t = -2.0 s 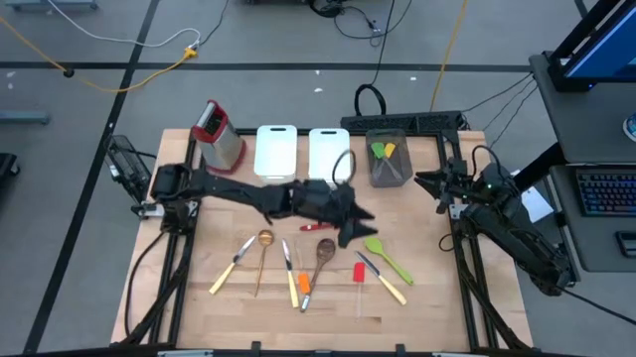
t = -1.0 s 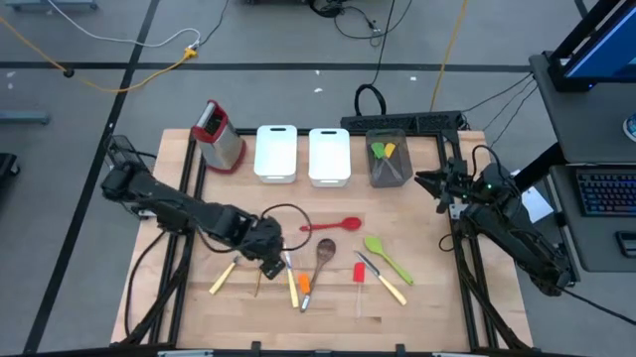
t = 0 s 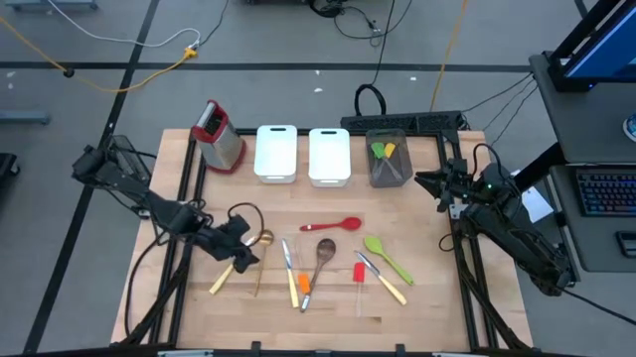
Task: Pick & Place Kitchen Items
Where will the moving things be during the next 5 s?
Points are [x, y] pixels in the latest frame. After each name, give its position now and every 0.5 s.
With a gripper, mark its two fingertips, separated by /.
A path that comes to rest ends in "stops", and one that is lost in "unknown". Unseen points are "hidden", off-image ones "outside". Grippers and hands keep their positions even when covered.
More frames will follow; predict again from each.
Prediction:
robot's left gripper: [251, 252]/[259, 262] [232, 254]/[241, 263] [233, 257]/[241, 267] [256, 256]/[260, 265] [288, 251]/[290, 267] [304, 246]/[295, 263] [307, 250]/[295, 264] [309, 255]/[297, 268] [309, 253]/[299, 268] [309, 252]/[302, 268] [313, 252]/[307, 268]

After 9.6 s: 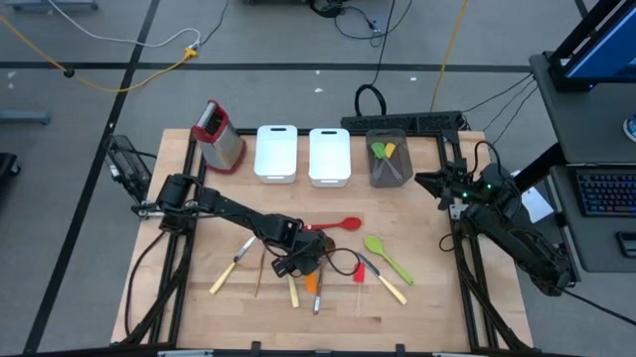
robot's left gripper: [312, 259]/[298, 269] [308, 260]/[298, 268] [307, 261]/[306, 261] [307, 260]/[307, 261] [307, 260]/[307, 260] [304, 254]/[304, 254] [310, 258]/[310, 258] [310, 265]/[310, 266] [315, 266]/[315, 267] [310, 268]/[319, 271] [308, 264]/[323, 269]

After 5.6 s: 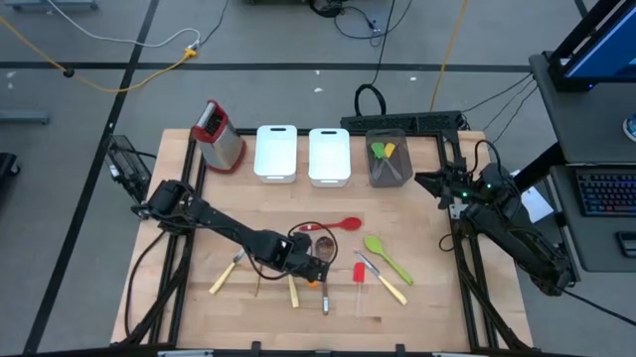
orange spatula with clear handle: [306, 264] [306, 264] [307, 264] [308, 264] [311, 263] [314, 262] [316, 260] [318, 249] [333, 231] [348, 213] [364, 199]
robot's left gripper: [306, 266]/[319, 270] [305, 271]/[319, 276] [302, 273]/[315, 278] [303, 274]/[309, 276] [309, 275]/[309, 275] [306, 272]/[306, 272] [305, 270]/[306, 270] [306, 262]/[306, 262] [324, 245]/[324, 245] [349, 226]/[349, 226] [360, 209]/[360, 209]
robot's right gripper: [415, 178]/[416, 175] [415, 178]/[416, 175] [415, 178]/[416, 175] [415, 178]/[416, 175] [415, 178]/[416, 175] [415, 178]/[416, 175] [415, 178]/[416, 175] [415, 178]/[416, 175] [414, 180]/[415, 178] [408, 192]/[404, 191] [405, 189]/[398, 188]

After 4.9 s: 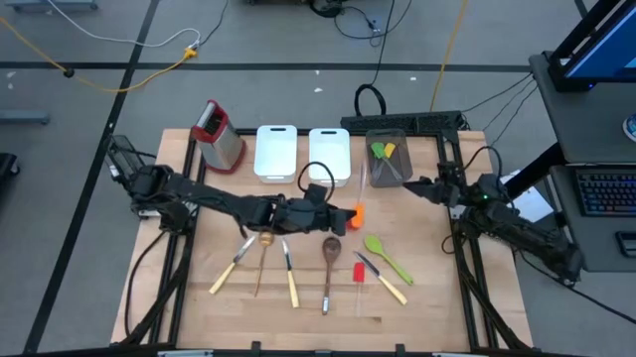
orange spatula with clear handle: [360, 199] [380, 196] [389, 194] [389, 195] [390, 197] [392, 194] [389, 179] [385, 163] stops
robot's left gripper: [357, 211]/[357, 211] [380, 212]/[380, 212] [384, 210]/[384, 210] [384, 214]/[384, 214] [384, 214]/[384, 214] [386, 216]/[388, 218] [370, 227]/[375, 236] [366, 225]/[372, 234] [366, 233]/[372, 242] [365, 238]/[371, 247] [363, 240]/[369, 249]
robot's right gripper: [407, 189]/[400, 188] [398, 191]/[391, 190] [392, 194]/[385, 191] [380, 193]/[374, 189] [377, 190]/[377, 190] [377, 188]/[377, 188] [374, 184]/[374, 183] [384, 142]/[384, 142] [383, 126]/[383, 126] [380, 131]/[380, 131] [372, 162]/[372, 162]

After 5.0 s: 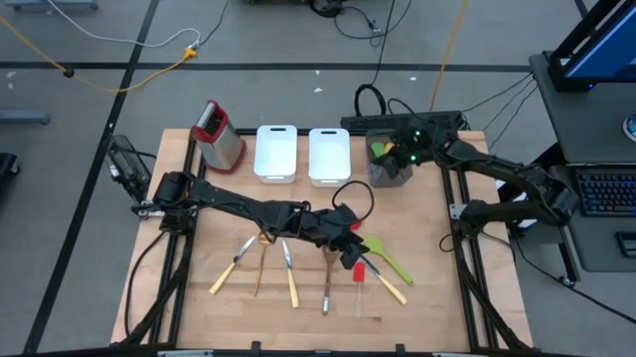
robot's left gripper: [363, 240]/[369, 249] [356, 241]/[363, 250] [353, 249]/[359, 258] [353, 252]/[359, 262] [353, 251]/[360, 260] [355, 249]/[361, 258] [356, 248]/[362, 257] [353, 248]/[360, 257] [342, 252]/[347, 263] [325, 253]/[329, 263] [292, 252]/[293, 263]
robot's right gripper: [372, 162]/[372, 162] [366, 172]/[366, 171] [362, 170]/[362, 170] [361, 171]/[361, 171] [363, 171]/[363, 171] [365, 174]/[365, 174] [369, 167]/[369, 167] [374, 162]/[374, 162] [390, 193]/[390, 193] [400, 232]/[400, 232] [387, 260]/[387, 260]

